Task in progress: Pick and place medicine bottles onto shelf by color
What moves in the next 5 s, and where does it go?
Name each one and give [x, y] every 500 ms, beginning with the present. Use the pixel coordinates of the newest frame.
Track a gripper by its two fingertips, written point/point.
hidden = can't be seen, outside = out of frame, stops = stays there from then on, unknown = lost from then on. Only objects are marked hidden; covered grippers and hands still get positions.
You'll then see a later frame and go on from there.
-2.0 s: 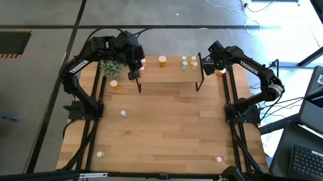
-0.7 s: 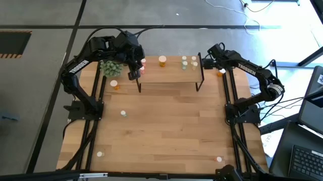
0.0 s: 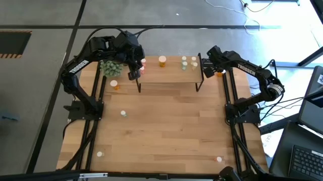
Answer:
robot's right gripper: [212, 72]/[221, 68] [212, 72]/[222, 69] [212, 68]/[222, 67] [212, 68]/[223, 68] [211, 69]/[221, 69] [211, 75]/[220, 73] [214, 76]/[224, 74] [221, 74]/[232, 74] [220, 75]/[231, 76] [218, 73]/[227, 76] [217, 72]/[226, 76]

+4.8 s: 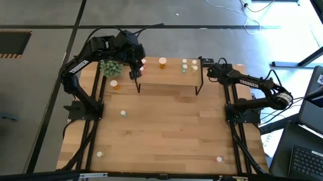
robot's right gripper: [217, 73]/[227, 77] [217, 73]/[226, 76] [216, 75]/[225, 78] [217, 72]/[226, 75] [217, 72]/[226, 75] [218, 72]/[226, 74] [219, 71]/[224, 72] [220, 71]/[223, 72] [218, 72]/[221, 73] [217, 74]/[220, 75] [216, 76]/[220, 76]

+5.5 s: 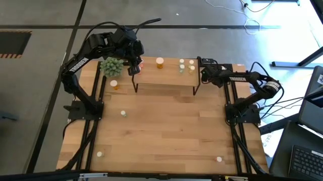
robot's right gripper: [214, 77]/[218, 78] [217, 75]/[222, 76] [214, 76]/[219, 76] [216, 76]/[221, 78] [216, 77]/[223, 79] [218, 75]/[228, 78] [216, 76]/[225, 80] [217, 73]/[226, 78] [219, 75]/[227, 79] [215, 73]/[224, 76] [215, 74]/[224, 77]

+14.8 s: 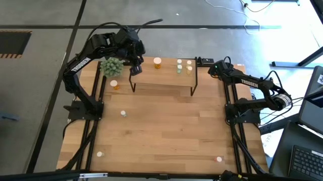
robot's right gripper: [217, 72]/[224, 76] [216, 72]/[223, 76] [216, 71]/[222, 75] [216, 72]/[224, 76] [216, 71]/[224, 76] [216, 70]/[224, 76] [217, 72]/[223, 77] [217, 74]/[222, 77] [217, 72]/[220, 75] [216, 72]/[218, 73] [214, 73]/[217, 75]

